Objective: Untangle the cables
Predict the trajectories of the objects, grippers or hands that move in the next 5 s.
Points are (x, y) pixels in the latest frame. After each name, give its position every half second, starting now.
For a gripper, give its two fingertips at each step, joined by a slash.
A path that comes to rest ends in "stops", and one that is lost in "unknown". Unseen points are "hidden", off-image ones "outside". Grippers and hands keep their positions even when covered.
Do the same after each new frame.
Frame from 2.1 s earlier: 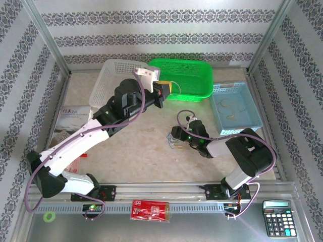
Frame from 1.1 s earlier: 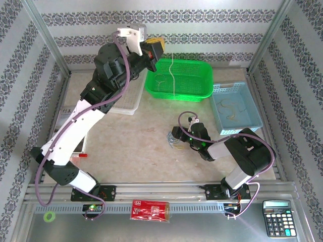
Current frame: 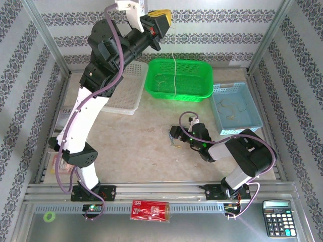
white cable: (175, 70) (172, 68) (172, 68) (175, 66) (175, 64) (170, 63) (164, 64) (158, 64) (158, 75) (160, 82) (162, 84)
white cable: (168, 133) (167, 121) (165, 118) (166, 120) (174, 125) (179, 127) (181, 128) (183, 128) (174, 126) (169, 126) (170, 125)
blue cable: (172, 138) (165, 124) (163, 120) (165, 122) (172, 127) (177, 128) (180, 127) (183, 126) (174, 124) (170, 123) (170, 123)
blue cable: (174, 137) (174, 125) hidden (170, 122) (179, 129) (183, 134) (184, 134) (184, 135) (179, 134) (175, 134) (175, 133)
yellow cable: (176, 145) (171, 128) (168, 123) (168, 124) (177, 128) (181, 130) (182, 130) (183, 130) (178, 128) (175, 127) (175, 126)
robot's left gripper: (168, 13)/(168, 13) (167, 12)/(167, 12) (168, 13)/(168, 13) (170, 14)/(170, 14) (164, 10)/(165, 10) outside outside outside (140, 19)/(140, 19) (151, 31)/(152, 31) (152, 29)/(152, 29)
robot's right gripper: (172, 128)/(182, 130) (171, 127)/(182, 130) (170, 125)/(180, 127) (165, 109)/(175, 111) (177, 116)/(183, 119) (177, 114)/(187, 119) (179, 113)/(190, 119) (179, 114)/(190, 119) (175, 118)/(187, 121) (174, 111)/(186, 111) (161, 107)/(174, 104)

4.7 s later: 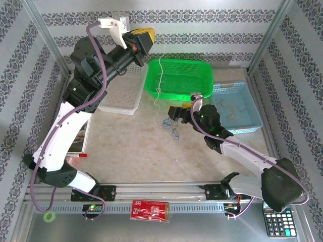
white cable: (160, 83) (163, 84) (167, 84) (169, 86) (171, 89) (170, 94) stops
white cable: (169, 126) (170, 125) (172, 124) (174, 123) (178, 120) (173, 122) stops
blue cable: (170, 124) (170, 123) (170, 123) (172, 122) (176, 119) (172, 120) stops
yellow cable: (175, 127) (176, 126) (177, 125) (178, 123) (182, 122) (178, 120) stops
robot's left gripper: (152, 31)/(152, 31) (153, 29)/(153, 29) (152, 28)/(153, 28) (146, 57)/(146, 57) (150, 91)/(150, 91) (162, 102)/(162, 103) (166, 102)/(167, 103) (167, 102)/(169, 104) (169, 99)/(172, 101) (166, 101)/(172, 106) (165, 100)/(172, 106)
robot's right gripper: (169, 107)/(182, 105) (158, 106)/(171, 103) (155, 97)/(162, 96) (169, 87)/(169, 87) (170, 81)/(170, 81) (167, 83)/(167, 83) (165, 85)/(165, 85) (163, 86)/(163, 86) stops

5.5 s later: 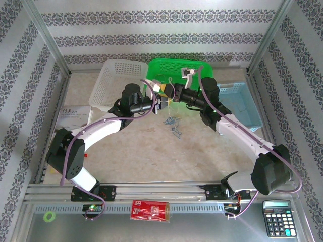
white cable: (169, 93) (172, 91) (176, 88) (176, 82) (177, 71) (176, 54) (184, 60) (186, 75) (185, 81) stops
white cable: (173, 119) (171, 121) (169, 122) (169, 123) (171, 124) (173, 128) stops
blue cable: (171, 122) (170, 119) (169, 117) (167, 119) (168, 122) (173, 130) stops
yellow cable: (177, 120) (175, 122) (173, 124) (169, 126) (164, 129) stops
robot's left gripper: (170, 98)/(170, 99) (170, 93)/(171, 93) (171, 85)/(171, 85) (173, 82)/(173, 82) (176, 67)/(176, 67) (172, 49)/(172, 49) (177, 53)/(177, 53) (172, 73)/(179, 75) (170, 66)/(182, 69) (159, 72)/(172, 75) (146, 99)/(159, 99)
robot's right gripper: (161, 86)/(163, 86) (179, 98)/(186, 99) (170, 120)/(180, 118) (166, 108)/(176, 107) (174, 113)/(175, 113) (174, 116)/(183, 118) (191, 110)/(201, 113) (199, 112)/(211, 118) (195, 113)/(205, 118) (187, 122)/(194, 125) (182, 135)/(187, 135)

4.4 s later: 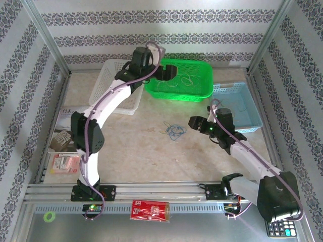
white cable: (173, 130) (173, 130) (173, 130) (172, 130) (171, 130) (171, 129) (171, 126) (172, 125) stops
blue cable: (178, 131) (178, 131) (178, 131) (176, 134) (175, 137) (174, 137) (175, 137) (175, 137) (175, 137) (176, 138) (178, 139)
robot's left gripper: (162, 67)/(175, 70) (148, 96)/(160, 96) (146, 105)/(158, 104) (146, 104)/(158, 103) (148, 107)/(159, 106) (150, 109)/(160, 108) (162, 115)/(169, 120) (171, 118)/(177, 125) (175, 120)/(177, 123) (177, 119)/(177, 119) (179, 110)/(179, 111)
robot's right gripper: (189, 120)/(197, 123) (182, 133)/(188, 134) (181, 139)/(185, 139) (181, 137)/(181, 137) (177, 120)/(177, 120) (177, 118)/(178, 118) (178, 114)/(178, 114) (176, 113)/(176, 113) (174, 114)/(174, 114) (181, 112)/(186, 112) (178, 127)/(186, 126)

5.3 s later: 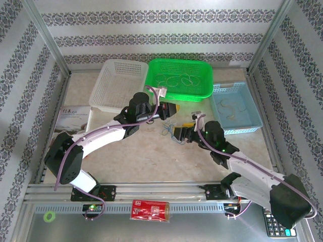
white cable: (171, 123) (173, 112) (175, 101) (175, 89) (170, 93) (170, 89) (172, 92) (172, 88) (175, 85) stops
blue cable: (169, 129) (172, 125) (176, 120) (175, 111) (167, 128) (170, 117) (171, 127) (167, 121) (171, 129) (173, 134) (173, 134)
blue cable: (179, 139) hidden hidden hidden (193, 120) (199, 117) (191, 124) (187, 127) (191, 123) stops
robot's left gripper: (179, 107)/(179, 107) (180, 103)/(180, 103) (183, 89)/(183, 89) (178, 75)/(178, 75) (176, 70)/(176, 70) (176, 71)/(177, 71) (178, 73)/(178, 73) (178, 72)/(178, 72) (179, 57)/(179, 57) (176, 53)/(176, 53) (172, 52)/(172, 52)
robot's right gripper: (173, 128)/(182, 125) (168, 118)/(178, 116) (175, 117)/(176, 117) (178, 126)/(181, 126) (180, 128)/(181, 128) (180, 123)/(186, 122) (177, 112)/(187, 109) (167, 99)/(170, 98) (173, 119)/(175, 119) (173, 123)/(180, 123) (173, 121)/(182, 121)

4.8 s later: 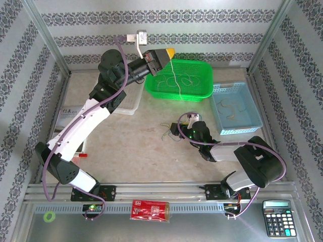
white cable: (177, 83) (174, 86) (129, 89) (144, 79) (148, 71) (171, 67) (170, 79) (173, 82) stops
robot's left gripper: (173, 50)/(173, 50) (162, 61)/(162, 61) (134, 51)/(134, 51) (136, 40)/(136, 40) (151, 37)/(151, 37) (161, 29)/(161, 29) (175, 61)/(178, 60) (169, 61)/(182, 60) (152, 71)/(167, 72) (133, 106)/(148, 105) (124, 110)/(138, 105)
robot's right gripper: (172, 123)/(181, 124) (179, 114)/(188, 115) (183, 115)/(193, 117) (187, 115)/(197, 117) (199, 108)/(208, 111) (201, 110)/(209, 115) (200, 110)/(209, 115) (200, 109)/(208, 113) (186, 116)/(194, 119) (166, 119)/(174, 118) (162, 127)/(169, 123)

